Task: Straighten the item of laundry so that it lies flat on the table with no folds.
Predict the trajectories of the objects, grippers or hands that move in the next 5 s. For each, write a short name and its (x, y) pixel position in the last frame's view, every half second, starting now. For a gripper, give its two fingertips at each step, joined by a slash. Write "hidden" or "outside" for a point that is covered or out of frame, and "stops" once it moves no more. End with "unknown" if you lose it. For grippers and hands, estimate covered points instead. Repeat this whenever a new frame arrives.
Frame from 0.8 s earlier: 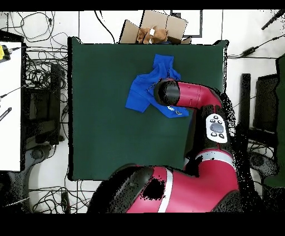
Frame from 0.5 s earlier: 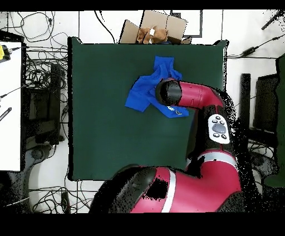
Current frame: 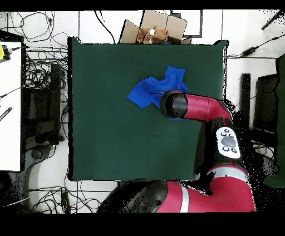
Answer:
blue T-shirt: (161, 92) (157, 104) (151, 116) (144, 123) (145, 130) (155, 136) (166, 136) (169, 134) (168, 132) stops
gripper: (178, 96)/(178, 96) (169, 112)/(169, 112) (155, 129)/(155, 129) (147, 136)/(147, 136) (152, 141)/(152, 141) (176, 143)/(176, 143) (190, 138)/(190, 138) (189, 126)/(189, 126) (186, 120)/(186, 120) (183, 118)/(191, 119) (183, 118)/(191, 119)

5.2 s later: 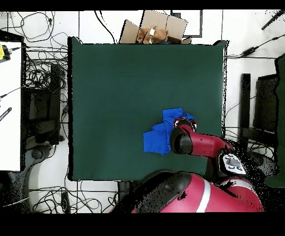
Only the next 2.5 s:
blue T-shirt: (168, 132) (162, 131) (154, 123) (153, 122) (155, 123) (157, 126)
gripper: (182, 118)/(190, 119) (164, 113)/(173, 114) (146, 104)/(155, 105) (145, 106)/(153, 107) (150, 110)/(158, 111) (170, 110)/(178, 112)

